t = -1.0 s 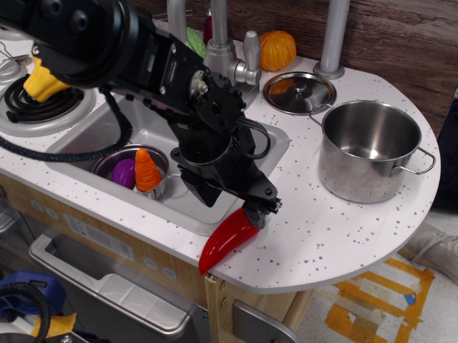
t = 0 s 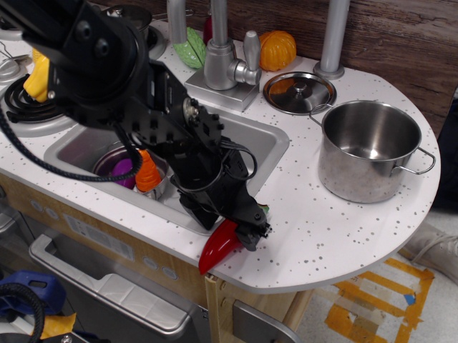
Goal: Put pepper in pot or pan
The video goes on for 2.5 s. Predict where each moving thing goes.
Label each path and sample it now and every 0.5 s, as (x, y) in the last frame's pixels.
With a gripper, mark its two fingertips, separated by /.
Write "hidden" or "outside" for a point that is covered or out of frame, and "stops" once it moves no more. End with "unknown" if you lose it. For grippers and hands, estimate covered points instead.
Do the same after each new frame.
red chili pepper: (232, 236) (236, 224) (255, 188) (310, 130) (361, 120) (370, 118)
black robot gripper: (208, 229)/(251, 250) (219, 215)/(258, 234) (243, 177)/(281, 197) (298, 121)/(336, 140) (348, 112)/(386, 130) (356, 109)/(395, 127)

